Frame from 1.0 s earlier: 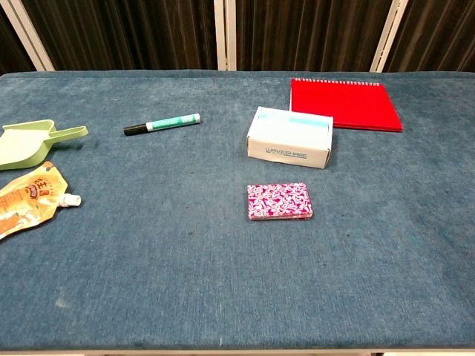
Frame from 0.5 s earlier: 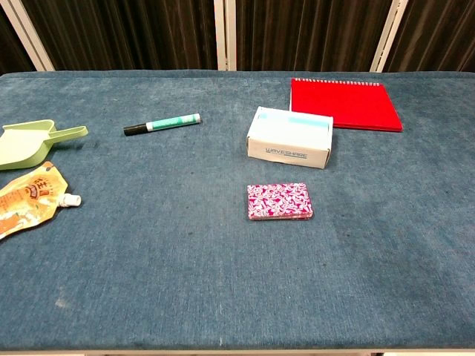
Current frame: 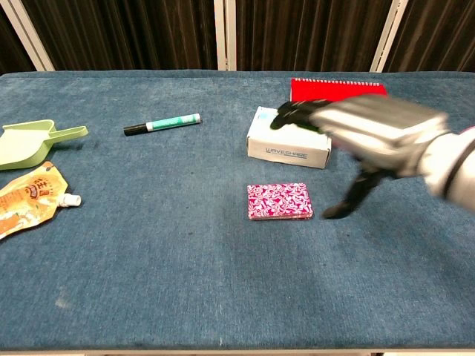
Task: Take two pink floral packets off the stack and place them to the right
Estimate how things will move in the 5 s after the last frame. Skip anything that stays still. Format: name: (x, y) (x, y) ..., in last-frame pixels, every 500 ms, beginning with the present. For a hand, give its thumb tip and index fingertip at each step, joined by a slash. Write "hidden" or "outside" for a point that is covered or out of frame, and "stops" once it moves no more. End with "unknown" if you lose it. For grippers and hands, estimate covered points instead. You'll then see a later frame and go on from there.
pink floral packet: (279, 200) (279, 200) (279, 200) (279, 200) (279, 200) (278, 198) (276, 193) (324, 160) (420, 170) (429, 187) (428, 187)
right robot hand: (325, 215)/(273, 127) (290, 224)/(258, 172) (286, 221)/(260, 178) (284, 223)/(260, 183) (285, 223)/(262, 183) (286, 218)/(266, 182) (282, 212)/(263, 177) (332, 181)/(309, 141) (425, 190)/(403, 154) (425, 201)/(401, 166) (373, 181)/(339, 138)

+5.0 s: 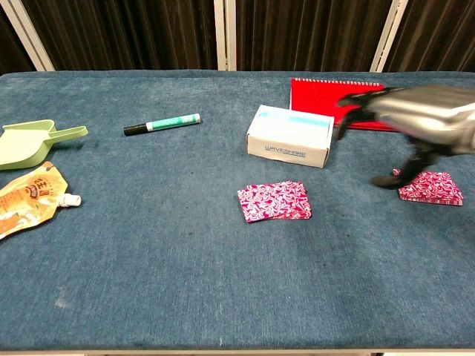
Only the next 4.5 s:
pink floral packet: (272, 201) (272, 201) (272, 201) (272, 200) (272, 200) (272, 198) (278, 182) (387, 188) (435, 248) (432, 255)
right robot hand: (373, 181)/(339, 138) (287, 217)/(260, 177) (281, 219)/(257, 182) (279, 218)/(259, 182) (279, 219)/(258, 182) (280, 217)/(259, 180) (286, 200)/(265, 163) (397, 210)/(363, 166) (450, 270)/(410, 225) outside

